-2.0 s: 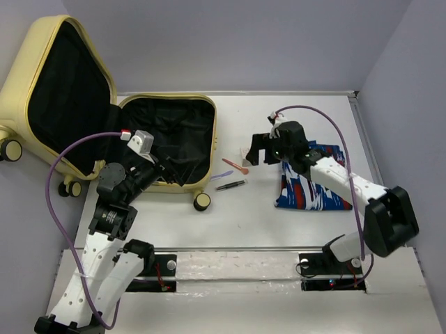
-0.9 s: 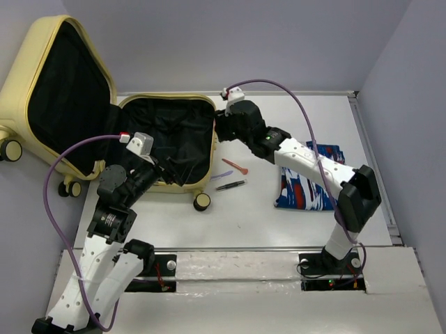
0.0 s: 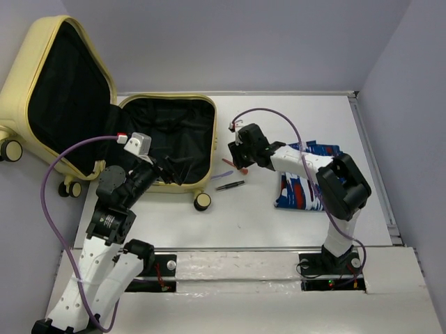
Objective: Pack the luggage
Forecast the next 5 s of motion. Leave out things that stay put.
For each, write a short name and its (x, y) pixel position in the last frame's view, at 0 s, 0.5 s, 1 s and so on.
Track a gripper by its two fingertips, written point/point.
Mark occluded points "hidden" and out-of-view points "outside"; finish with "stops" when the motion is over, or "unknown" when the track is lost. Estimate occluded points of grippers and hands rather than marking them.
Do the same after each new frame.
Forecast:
orange makeup brush: (236, 166) (238, 163) (192, 140) (157, 171) stops
black pen: (231, 185) (231, 185) (231, 185) (231, 185) (231, 185) (231, 187) (234, 192) (233, 179) (195, 162) stops
robot's right gripper: (236, 162)/(243, 158) (242, 165)/(243, 165) (224, 136)/(226, 136) (220, 173)/(229, 165) (231, 191)/(242, 179) (229, 191)/(238, 180) (239, 202)/(240, 200) (241, 183)/(243, 182) (202, 151)/(215, 143) (221, 170)/(230, 160) (218, 174)/(223, 168)

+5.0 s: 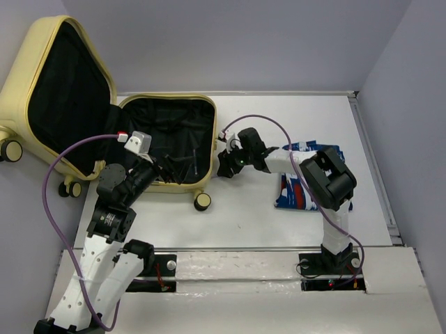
thin lavender plastic tool: (222, 175) (222, 179) (222, 181) hidden (219, 170) (166, 157) stops
folded blue, red and white cloth: (314, 177) (314, 177) (314, 177) (314, 177) (314, 177) (314, 177) (314, 177) (292, 165) (282, 162) stops
robot's left gripper: (173, 147)/(193, 156) (174, 148)/(194, 156) (174, 148)/(194, 156) (174, 148)/(194, 156) (172, 147)/(192, 155) (168, 146)/(189, 152) (190, 154)/(207, 164) (216, 162)/(230, 171) (236, 167)/(255, 169) (242, 156)/(262, 157) (243, 157)/(263, 157)
robot's right gripper: (218, 174)/(223, 168) (225, 189)/(234, 180) (219, 181)/(225, 176) (238, 186)/(239, 185) (213, 156)/(214, 155) (268, 140)/(288, 143) (337, 170)/(353, 186) (306, 156)/(319, 167) (312, 150)/(327, 164) (307, 168)/(317, 183) (303, 170)/(303, 171)

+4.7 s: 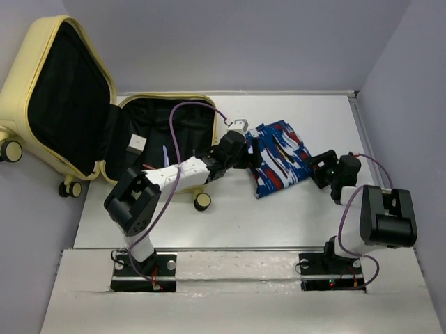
yellow hard-shell suitcase: (106, 114) (106, 114) (106, 114) (106, 114) (106, 114) (106, 114) (106, 114) (106, 114) (106, 114) (106, 114) (122, 116)
folded blue, red and white cloth: (279, 159) (280, 160) (281, 160) (283, 157) (284, 150) (272, 134) (209, 113) (167, 143) (168, 143) stops
robot's left gripper: (242, 159)/(262, 159) (238, 156)/(258, 155) (242, 147)/(261, 145) (259, 141)/(265, 139) (263, 138)/(264, 137) (269, 112)/(270, 111) (176, 74)/(182, 72) (117, 83)/(143, 72) (58, 184)/(79, 160) (52, 173)/(65, 158) (74, 152)/(74, 151)
robot's right gripper: (303, 160)/(309, 174) (306, 171)/(306, 171) (310, 175)/(310, 176) (309, 175)/(309, 176) (309, 172)/(310, 172) (308, 146)/(308, 146) (233, 125)/(234, 125) (183, 150)/(198, 150) (198, 146)/(209, 142) (204, 160)/(218, 152) (207, 160)/(214, 159)

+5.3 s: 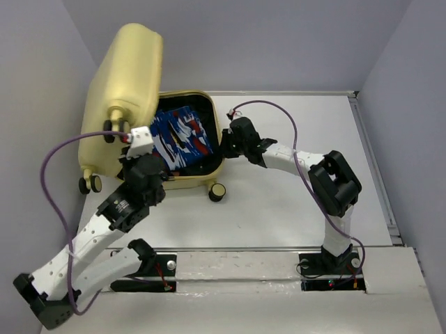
yellow hard-shell suitcase: (146, 120) (167, 135) (215, 150) (213, 149) (215, 149) (194, 154) (165, 151) (162, 154) (162, 154) (166, 154) (187, 159)
robot's left gripper: (129, 153)/(130, 153) (189, 147)/(218, 153) (149, 83)/(175, 75) (155, 74)/(171, 66) (181, 96)/(195, 92) (136, 123)/(148, 111) (162, 149)/(179, 142) (134, 116)/(157, 106) (102, 110)/(117, 99) (122, 120)/(122, 120) (144, 125)/(144, 125)
robot's right gripper: (217, 152)/(218, 152) (226, 154)/(227, 154) (274, 144)/(292, 147) (260, 168)/(260, 168) (258, 189)/(258, 189) (254, 159)/(254, 159) (213, 101)/(231, 100) (237, 136)/(249, 134) (235, 174)/(235, 174) (228, 180)/(228, 180) (237, 167)/(237, 167)

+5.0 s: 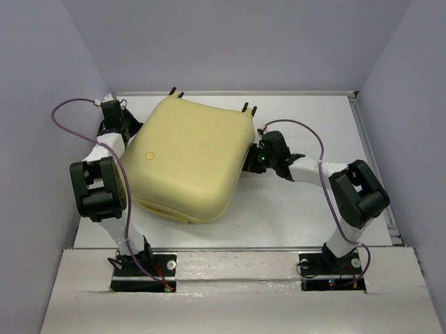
yellow hard-shell suitcase: (187, 159) (226, 152) (210, 150) (206, 149) (202, 148) (202, 148) (202, 148) (202, 148) (203, 148) (211, 140) (210, 138)
robot's left gripper: (144, 125)/(144, 125) (179, 122)/(184, 117) (148, 97)/(170, 90) (183, 173)/(192, 173) (205, 195)/(212, 199) (213, 205)/(221, 208) (212, 206)/(220, 208) (211, 208)/(220, 209) (215, 201)/(222, 202) (222, 192)/(230, 193) (213, 182)/(226, 184)
robot's right gripper: (237, 167)/(237, 167) (276, 150)/(276, 150) (270, 143)/(280, 145) (253, 185)/(253, 185) (254, 187)/(257, 186) (250, 184)/(256, 179) (246, 188)/(249, 183) (246, 186)/(248, 182) (248, 189)/(248, 189) (236, 203)/(236, 203) (226, 199)/(226, 199)

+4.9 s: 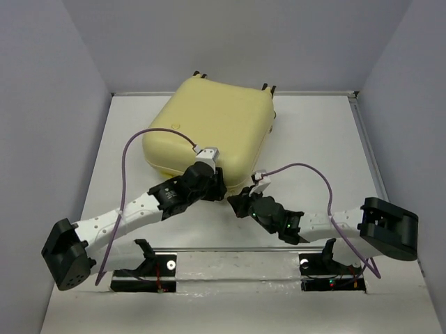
yellow hard-shell suitcase: (210, 138) (210, 138) (210, 138) (213, 137) (231, 143) (238, 141) (242, 141) (244, 143) (239, 144) stops
robot's left gripper: (217, 186)/(226, 188) (134, 105)/(156, 95) (150, 126)/(165, 117) (154, 122)/(168, 116) (172, 137)/(185, 131) (182, 146)/(196, 141) (188, 151)/(204, 147) (203, 154)/(222, 153) (156, 99)/(173, 90) (173, 110)/(183, 97) (185, 110)/(192, 97)
robot's right gripper: (226, 198)/(226, 198) (229, 202)/(229, 202) (226, 202)/(226, 202) (207, 199)/(207, 199) (217, 205)/(230, 195) (281, 135)/(303, 139) (272, 112)/(288, 115) (267, 103)/(281, 104) (265, 104)/(280, 101) (269, 137)/(283, 132) (268, 141)/(281, 135)

